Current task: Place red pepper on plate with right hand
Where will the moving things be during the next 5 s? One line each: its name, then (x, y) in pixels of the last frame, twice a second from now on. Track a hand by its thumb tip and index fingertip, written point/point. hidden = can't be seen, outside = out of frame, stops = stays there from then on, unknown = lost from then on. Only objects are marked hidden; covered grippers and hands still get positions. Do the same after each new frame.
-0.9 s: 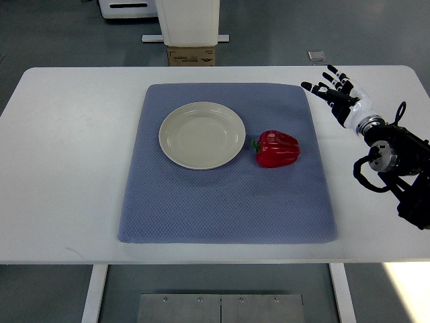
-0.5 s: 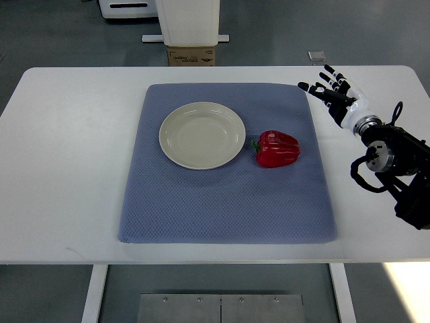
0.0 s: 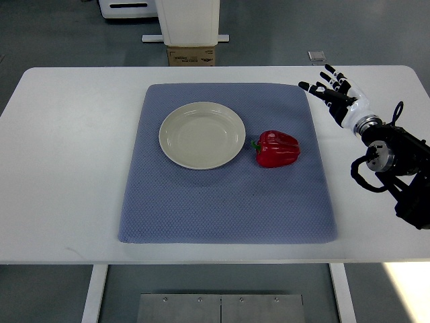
right robot hand: (299, 83)/(325, 65) (299, 82)/(326, 63) (301, 83)/(327, 64) (301, 82)/(328, 63) (302, 79)/(329, 61) (300, 82)/(326, 61) (295, 88)/(318, 61) (281, 109)/(290, 61) (269, 136)/(263, 76) (272, 159)/(256, 101) (276, 167)/(259, 112)

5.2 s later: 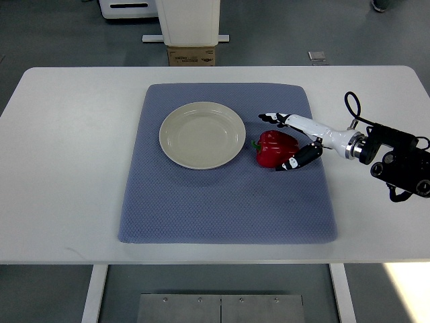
red bell pepper: (277, 149) (277, 149) (276, 144) (275, 140) (266, 126) (235, 119) (218, 120) (215, 123) (211, 127) (210, 131) (211, 135)
right robot hand: (275, 169)/(259, 116) (275, 169)/(258, 122) (274, 163)/(258, 121) (273, 157)/(258, 119) (263, 144)/(249, 107) (231, 136)/(217, 99) (213, 137)/(200, 101) (209, 140)/(198, 104) (205, 143)/(196, 108) (203, 146)/(195, 106) (203, 149)/(194, 98)

